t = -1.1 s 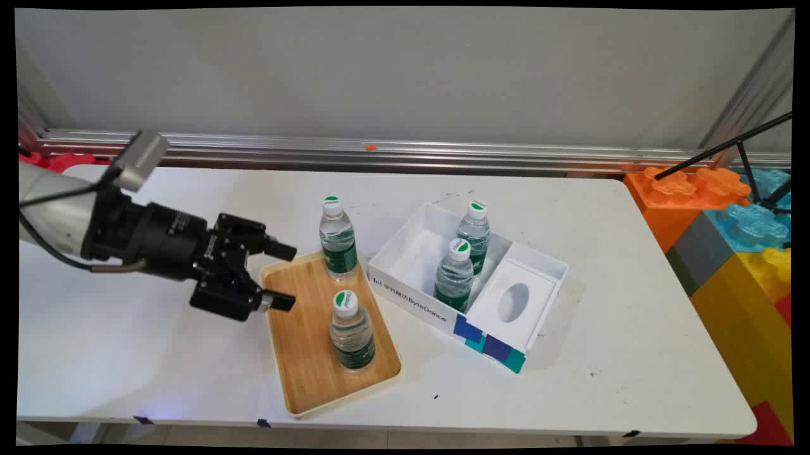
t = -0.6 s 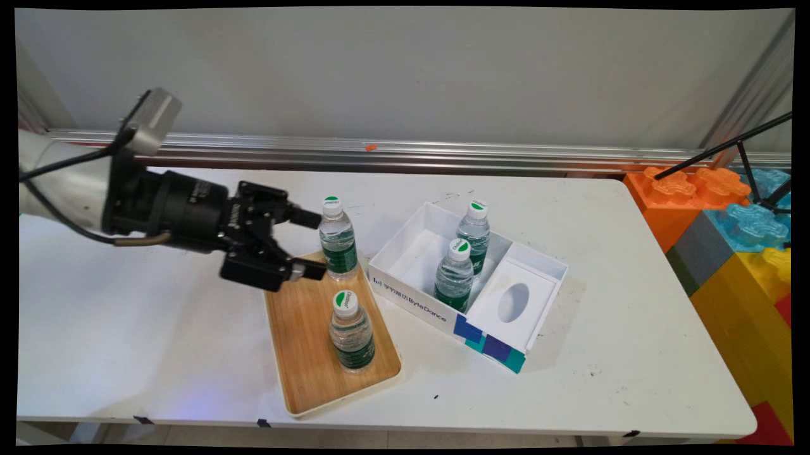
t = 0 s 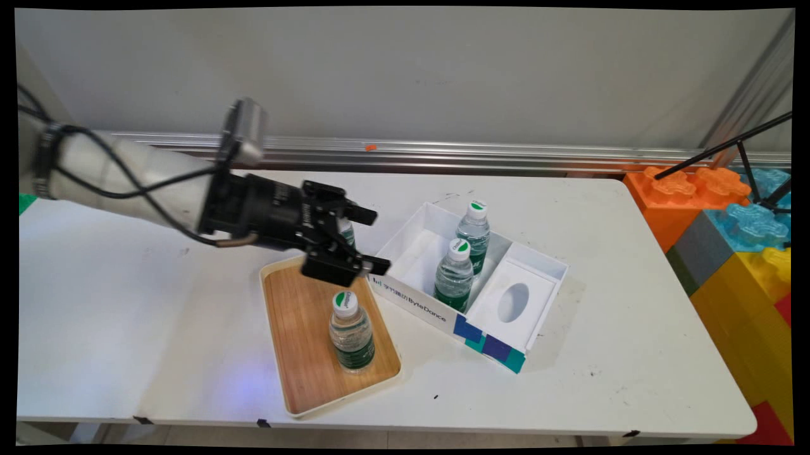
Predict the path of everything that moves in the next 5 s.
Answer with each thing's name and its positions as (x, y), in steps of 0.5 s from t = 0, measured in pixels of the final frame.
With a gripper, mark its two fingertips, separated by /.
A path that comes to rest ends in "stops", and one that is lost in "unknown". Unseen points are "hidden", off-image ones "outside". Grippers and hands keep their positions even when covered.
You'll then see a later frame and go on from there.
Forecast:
water bottle with green label: (454, 279) (454, 279) (454, 279) (454, 279) (454, 279) (454, 279) (454, 279) (455, 279) (460, 277) (458, 270) (444, 253)
black two-finger gripper: (376, 217)/(389, 267) (407, 227)/(425, 273) (420, 234)/(440, 278) (428, 241)/(448, 283) (438, 243)/(459, 283) (447, 244)/(469, 285) (452, 249)/(473, 288) (456, 251)/(477, 285) (463, 254)/(482, 280) (462, 245)/(480, 273) (450, 225)/(465, 254)

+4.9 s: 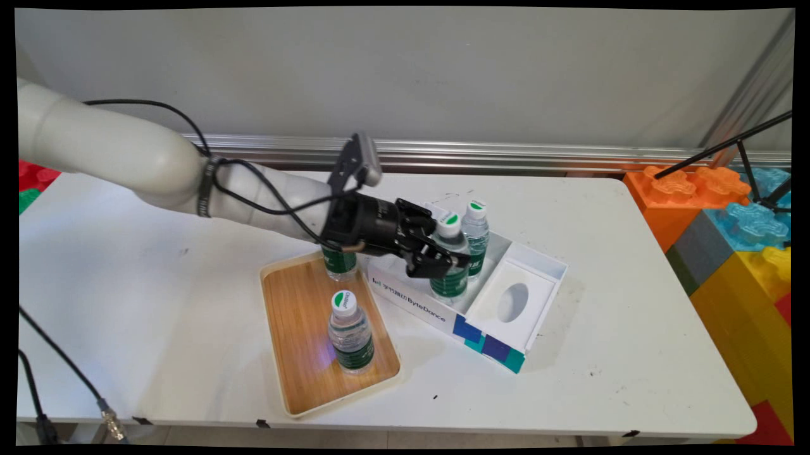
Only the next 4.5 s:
water bottle with green label: (449, 259) (430, 237) (407, 233) (381, 247) (363, 255) (350, 262) (342, 268) (337, 276) (334, 281) (332, 283)
black two-finger gripper: (454, 231)/(471, 260) (437, 208)/(449, 237) (415, 204)/(425, 233) (387, 217)/(397, 248) (369, 225)/(379, 257) (356, 233)/(365, 263) (350, 238)/(359, 269) (345, 248)/(353, 279) (343, 255)/(352, 285) (340, 249)/(348, 290)

